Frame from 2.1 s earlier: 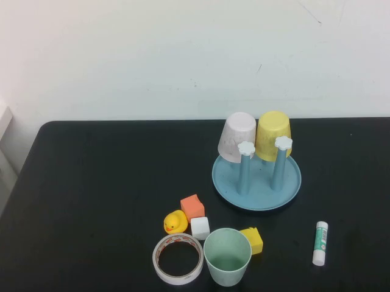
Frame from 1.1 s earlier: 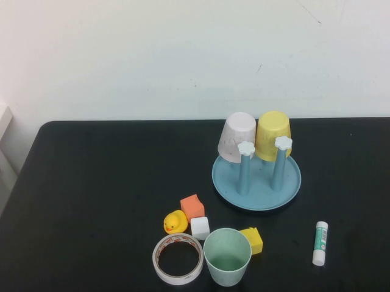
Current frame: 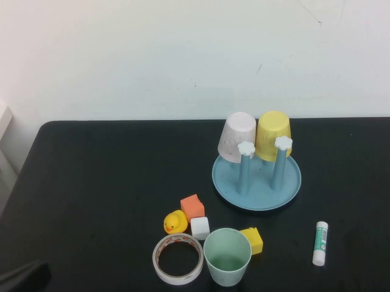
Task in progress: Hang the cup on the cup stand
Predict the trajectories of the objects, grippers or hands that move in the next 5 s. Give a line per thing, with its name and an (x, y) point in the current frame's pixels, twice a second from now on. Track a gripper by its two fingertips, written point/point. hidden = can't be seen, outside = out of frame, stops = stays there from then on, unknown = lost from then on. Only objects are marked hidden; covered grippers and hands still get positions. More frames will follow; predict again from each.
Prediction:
light green cup: (227, 256) (227, 256) (227, 256) (227, 256) (227, 256) (230, 252) (219, 212) (181, 221) (159, 139) (154, 112) (155, 112)
robot's left gripper: (44, 266)/(44, 266) (68, 242)/(68, 242) (157, 247)/(157, 247) (209, 241)/(223, 255) (217, 242)/(242, 262) (228, 249)/(228, 249) (216, 203)/(217, 203) (161, 200)/(162, 201) (123, 103)/(124, 103) (137, 105)/(138, 106) (135, 100)/(136, 100)
robot's right gripper: outside outside outside outside outside outside outside outside (384, 266)/(384, 266) (286, 142)/(289, 179) (192, 77)/(204, 122)

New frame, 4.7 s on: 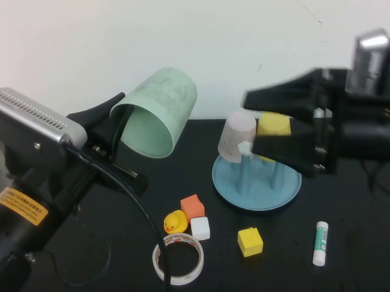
light green cup: (155, 113) (155, 111) (154, 113) (155, 116) (205, 85) (227, 96) (240, 119) (250, 141) (247, 154) (245, 165) (248, 165)
robot's left gripper: (136, 104)/(137, 104) (135, 99)/(136, 100) (135, 100)/(135, 100) (139, 108)/(151, 115) (111, 112)/(139, 129) (90, 211)/(99, 219) (88, 224)/(90, 226) (86, 225)/(89, 227) (57, 249)/(58, 249) outside outside
robot's right gripper: (243, 104)/(252, 146) (171, 67)/(185, 112) (152, 71)/(169, 115) (153, 78)/(169, 111) (205, 55)/(219, 79) (231, 76)/(252, 62) (236, 121)/(257, 108) (236, 140)/(255, 123) (238, 137)/(258, 120) (256, 88)/(256, 87) (344, 112)/(344, 112)

